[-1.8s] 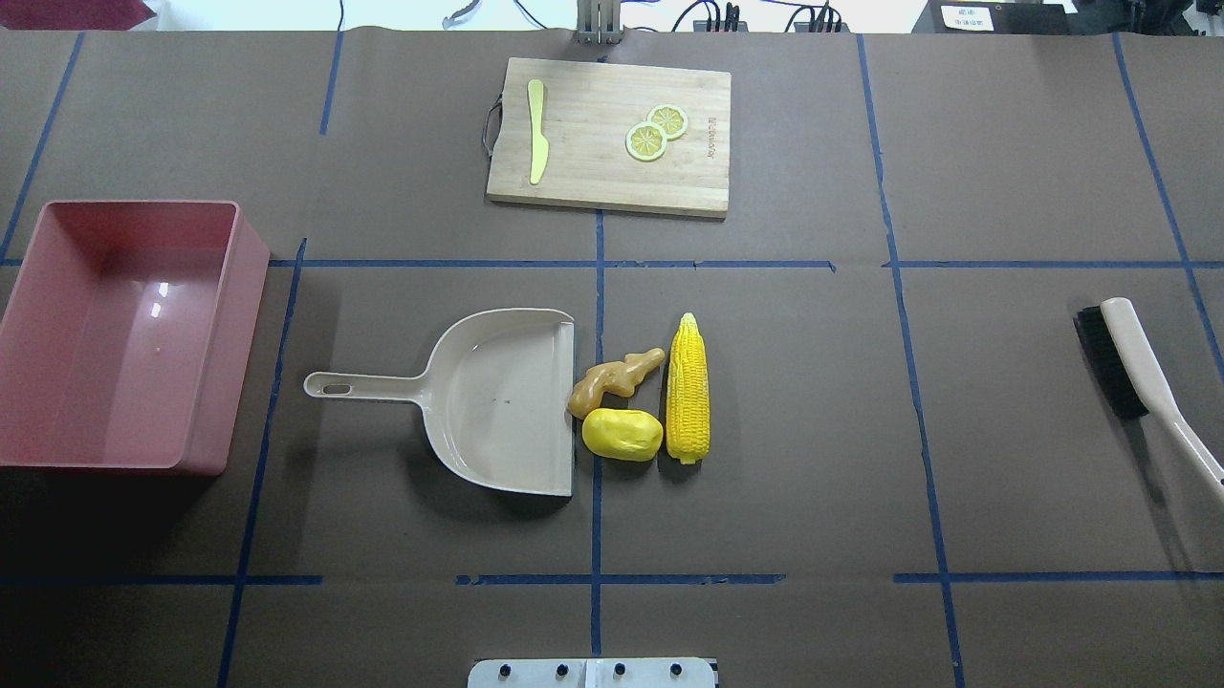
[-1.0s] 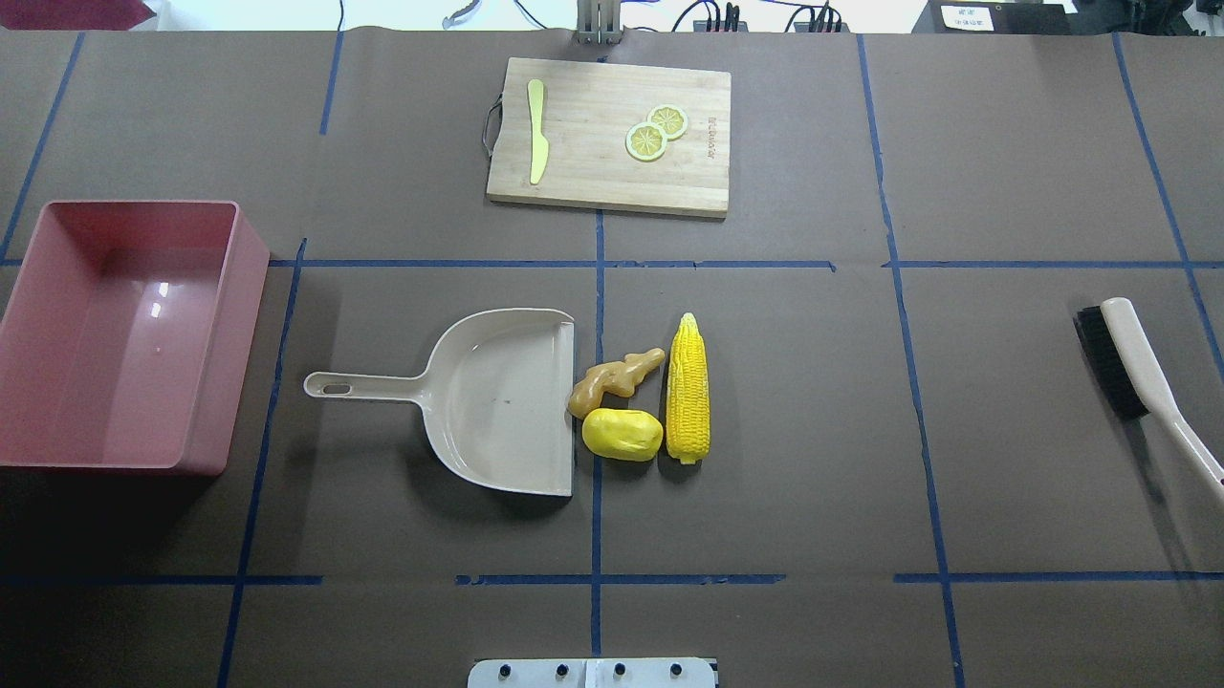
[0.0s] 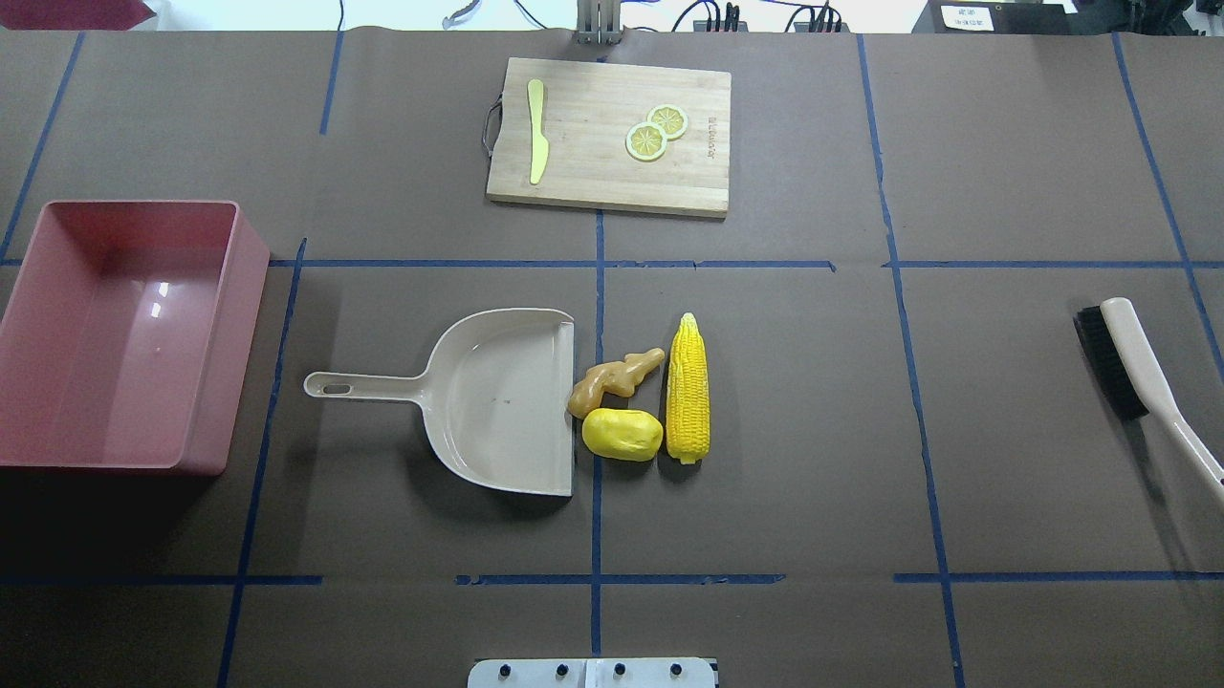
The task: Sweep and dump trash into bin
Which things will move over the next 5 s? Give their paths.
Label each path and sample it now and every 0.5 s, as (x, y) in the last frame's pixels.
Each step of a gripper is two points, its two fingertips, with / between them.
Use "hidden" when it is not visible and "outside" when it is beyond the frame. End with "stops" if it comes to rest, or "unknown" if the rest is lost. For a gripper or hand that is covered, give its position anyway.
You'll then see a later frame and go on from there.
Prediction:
white brush with black bristles: (1142, 378) (1142, 378) (1142, 378) (1142, 378) (1142, 378) (1142, 378) (1142, 378) (1141, 378) (1121, 364) (1101, 350) (1090, 343)
robot's left gripper: outside outside outside/(31, 173) outside/(17, 203) outside/(13, 209) outside/(13, 209) outside/(13, 208) outside/(13, 208) outside/(57, 183) (164, 152)/(207, 197) (321, 219)/(350, 275)
robot's right gripper: outside outside outside outside (1196, 392)/outside (1163, 432)/outside (1143, 454)/(1209, 447) (1158, 458)/(1183, 456) (1137, 449)/(1156, 447) (1105, 423)/(1125, 422) (1090, 412)/(1110, 410)

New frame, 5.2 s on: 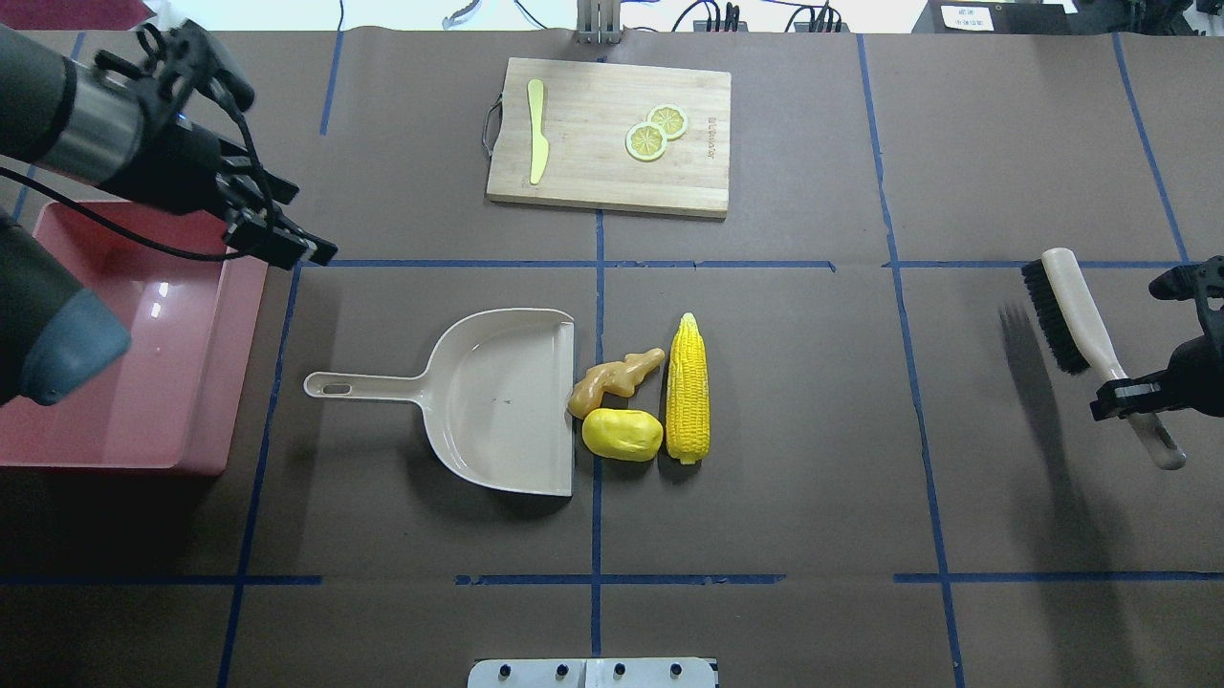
white brush with black bristles: (1088, 342) (1086, 338) (1084, 338) (1084, 339) (1084, 340) (1084, 340) (1084, 340) (1084, 340) (1084, 340) (1084, 340) (1048, 335)
robot's left gripper: (353, 249)/(375, 311) (378, 286)/(378, 361) (360, 316)/(353, 389) (375, 344)/(367, 415) (396, 361)/(387, 431) (406, 369)/(402, 432) (415, 388)/(414, 413) (419, 385)/(418, 409) stops
robot's right gripper: (1089, 411)/(1110, 409) (1088, 410)/(1108, 408) (1086, 409)/(1106, 408) (1085, 411)/(1105, 409) (1085, 411)/(1106, 409) (1085, 411)/(1105, 409) (1085, 411)/(1105, 409) (1085, 411)/(1106, 409) (1085, 411)/(1106, 409) (1086, 411)/(1105, 409) (1059, 404)/(1079, 403)

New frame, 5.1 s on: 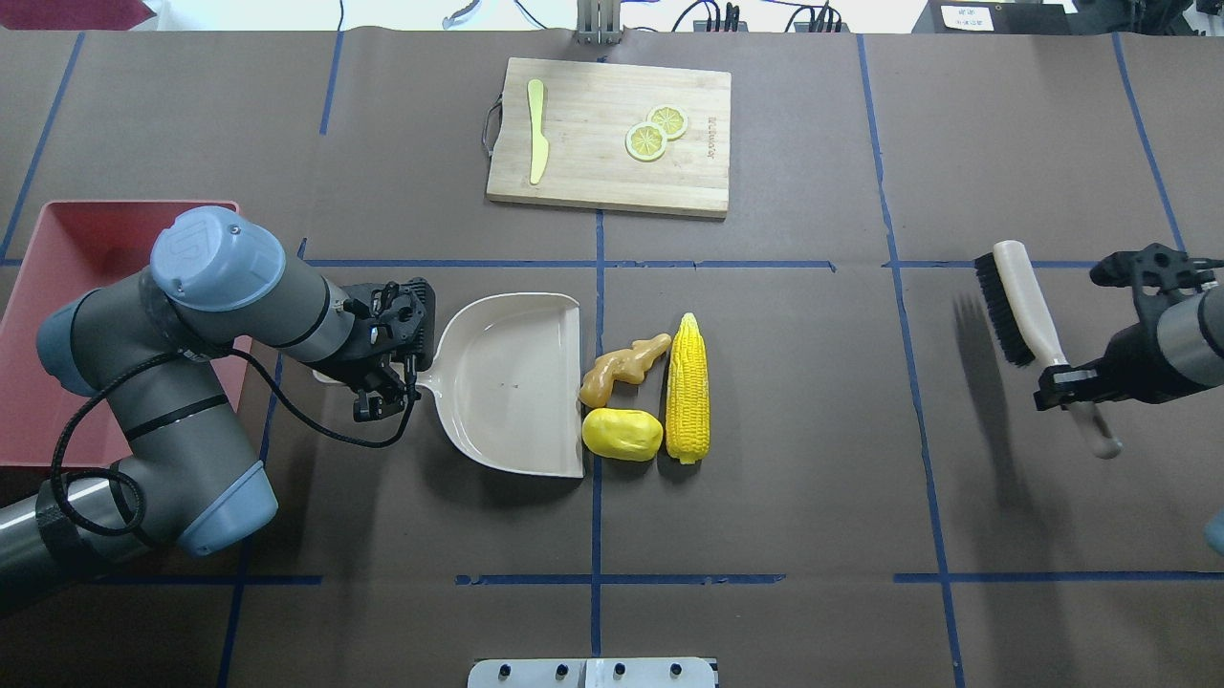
white brush with black bristles: (1035, 333) (941, 366) (847, 400) (754, 434) (730, 442) (721, 445) (709, 445) (681, 443) (636, 438) (606, 435) (577, 433)
yellow corn cob: (687, 392) (687, 392) (687, 392) (687, 392) (680, 392) (673, 392) (662, 392) (637, 388) (596, 384) (570, 381) (545, 378)
tan ginger root: (624, 367) (624, 366) (625, 366) (625, 365) (624, 363) (622, 362) (620, 360) (598, 357) (545, 340) (523, 338) (503, 338)
yellow potato: (622, 434) (622, 434) (622, 434) (622, 434) (620, 434) (613, 434) (600, 432) (576, 430) (547, 423) (523, 417) (499, 411)
robot's right gripper: (1034, 404)/(1054, 403) (916, 433)/(937, 434) (796, 485)/(817, 486) (737, 502)/(758, 504) (716, 513)/(736, 515) (701, 515)/(722, 517) (685, 514)/(705, 515) (653, 509)/(674, 511) (613, 504)/(635, 507) (570, 500)/(591, 502) (548, 500)/(569, 502)

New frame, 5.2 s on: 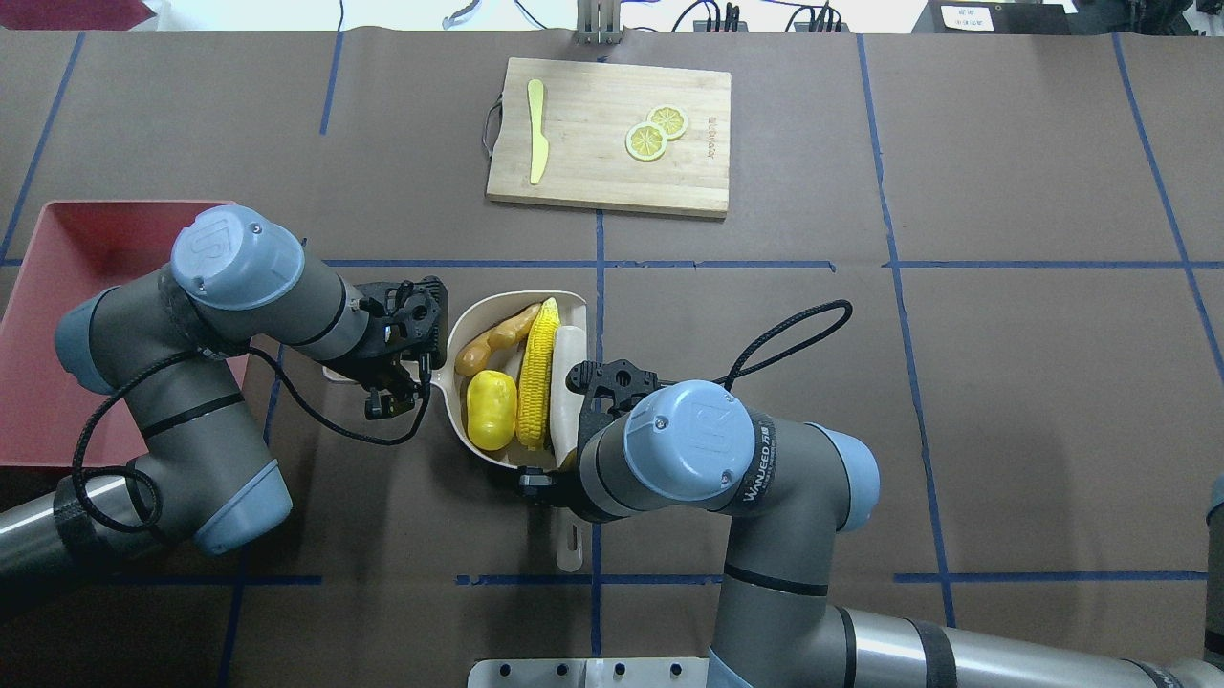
beige dustpan: (501, 382) (501, 382) (501, 382) (501, 382) (502, 380) (506, 374) (501, 337) (464, 271) (358, 185) (221, 148) (99, 129)
white brush with black bristles: (568, 432) (572, 433) (583, 432) (608, 424) (634, 415) (659, 407) (675, 399) (685, 393) stops
yellow corn cob: (537, 376) (538, 376) (543, 376) (550, 376) (552, 375) (556, 372) (552, 335) (516, 268) (413, 181) (283, 141) (154, 127)
tan ginger root: (497, 338) (496, 338) (498, 341) (502, 344) (504, 342) (506, 338) (499, 300) (458, 237) (347, 158) (211, 127) (77, 110)
yellow potato: (492, 409) (491, 408) (492, 408) (496, 409) (498, 408) (502, 404) (495, 369) (457, 309) (355, 233) (229, 194) (99, 177)
robot's left gripper: (428, 374)/(427, 398) (428, 373)/(427, 397) (427, 373)/(426, 397) (427, 373)/(426, 397) (428, 374)/(427, 398) (433, 364)/(432, 388) (420, 317)/(419, 343) (368, 254)/(370, 281) (270, 215)/(276, 241) (138, 197)/(149, 222) (3, 180)/(15, 205)
robot's right gripper: (544, 500)/(565, 502) (542, 501)/(564, 503) (560, 498)/(582, 500) (588, 490)/(609, 492) (620, 482)/(643, 483) (660, 470)/(681, 470) (674, 461)/(695, 461) stops

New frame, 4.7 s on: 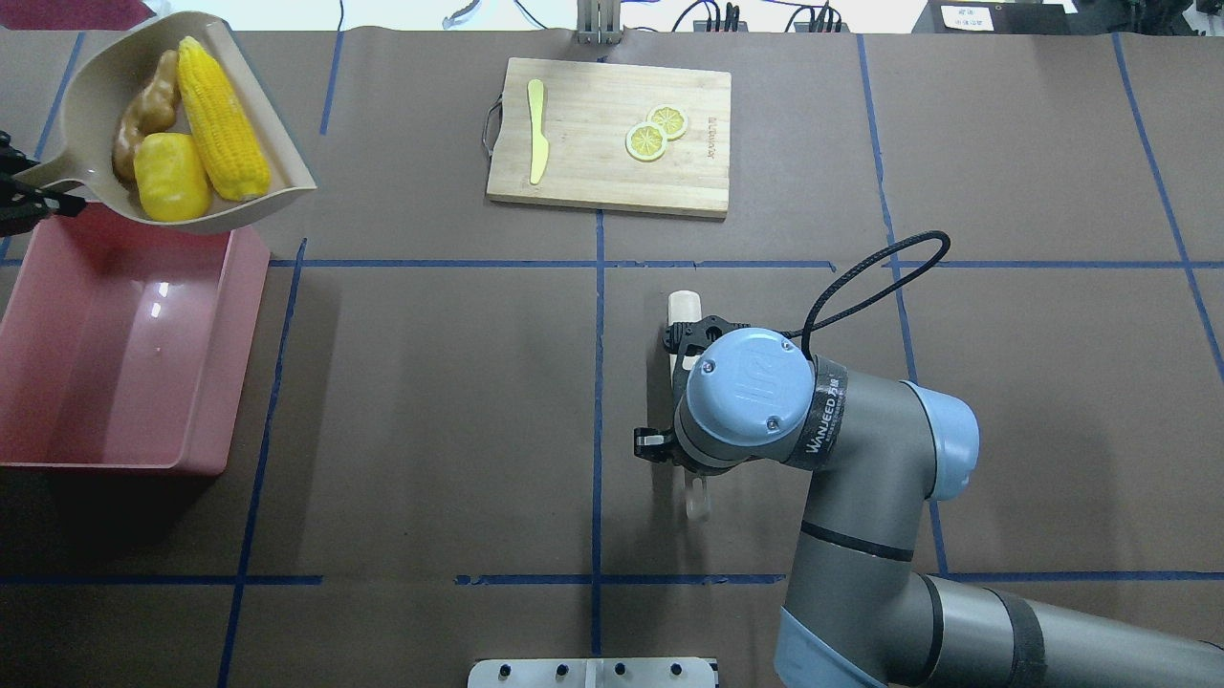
beige dustpan: (157, 130) (60, 131) (17, 147) (7, 177) (4, 185) (10, 183) (23, 183) (37, 182) (97, 149) (210, 179) (364, 265)
yellow corn cob: (222, 122) (108, 133) (64, 158) (123, 248) (179, 304) (204, 321) stops
tan ginger root: (147, 113) (33, 109) (5, 112) (33, 202) (96, 256) (134, 271) stops
yellow potato: (170, 176) (50, 180) (1, 196) (19, 259) (100, 298) (151, 310) stops
robot's left gripper: (80, 187)/(92, 211) outside outside outside outside outside outside outside outside (162, 210)/(159, 235) (300, 285)/(298, 311)

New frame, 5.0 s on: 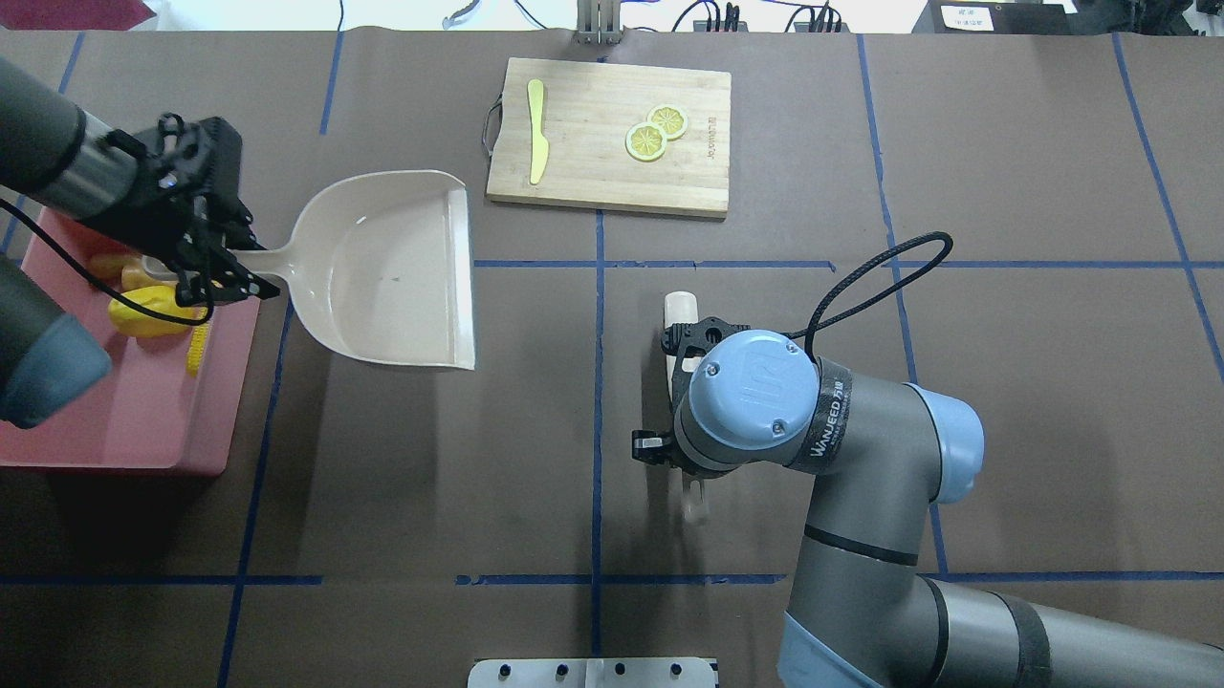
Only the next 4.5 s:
beige dustpan: (367, 268) (449, 343) (490, 394) (504, 401) stops
robot's left gripper: (303, 287)/(300, 312) (386, 349)/(385, 375) (413, 384)/(411, 409) (432, 393)/(430, 418) (434, 363)/(429, 432) (408, 313)/(408, 389) (294, 221)/(309, 296) (124, 187)/(164, 249) outside outside

